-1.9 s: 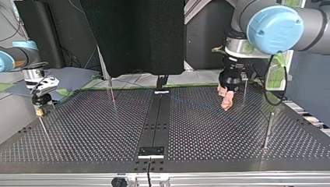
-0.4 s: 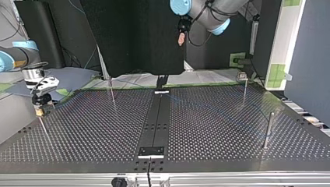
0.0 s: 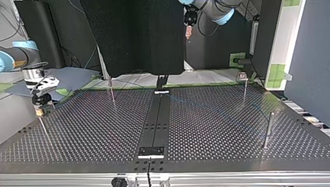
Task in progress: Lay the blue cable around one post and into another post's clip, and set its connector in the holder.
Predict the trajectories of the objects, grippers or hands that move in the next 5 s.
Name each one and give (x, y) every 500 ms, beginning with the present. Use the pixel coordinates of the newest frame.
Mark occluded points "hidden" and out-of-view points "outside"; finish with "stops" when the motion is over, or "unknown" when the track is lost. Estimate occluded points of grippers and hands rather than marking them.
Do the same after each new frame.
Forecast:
robot's left gripper: (189, 27) (195, 20) (191, 25) (188, 31) (187, 36) (185, 40) (184, 45) stops

